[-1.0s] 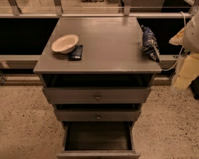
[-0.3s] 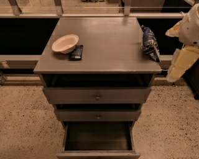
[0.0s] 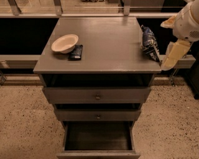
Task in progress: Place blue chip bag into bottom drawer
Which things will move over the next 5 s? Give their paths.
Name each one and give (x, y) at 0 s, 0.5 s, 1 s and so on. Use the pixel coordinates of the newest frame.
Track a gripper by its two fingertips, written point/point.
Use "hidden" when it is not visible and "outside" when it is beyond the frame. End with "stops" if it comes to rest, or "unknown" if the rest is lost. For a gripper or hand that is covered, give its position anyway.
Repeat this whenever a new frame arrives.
blue chip bag: (150, 44) (150, 44) (150, 44) (150, 44) (150, 44) (150, 44) (149, 45) (145, 45) (141, 43) (140, 54) (140, 66)
robot gripper: (163, 68)/(161, 25) (155, 63)/(158, 24) (150, 61)/(156, 25) (147, 61)/(156, 26) (145, 60)/(155, 27) (142, 59)/(152, 30) (142, 54)/(147, 38) (142, 47)/(144, 42) (141, 40)/(143, 36) (143, 51)/(144, 46) (145, 62)/(146, 56)

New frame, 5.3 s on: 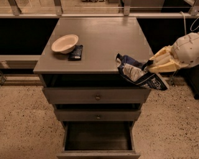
blue chip bag: (139, 74) (134, 80) (129, 92) (131, 99) (132, 103) (127, 110) (115, 126) (111, 134) (110, 136) (108, 139) (108, 139)
robot gripper: (147, 69)/(147, 63) (143, 78)/(142, 72) (139, 91)/(138, 86) (141, 100)/(140, 95) (143, 104)/(141, 99) (137, 112)/(136, 107) (125, 130)/(124, 125) (120, 137)/(119, 132) (118, 139)/(117, 135) (114, 142)/(113, 138) (112, 141)/(112, 138)

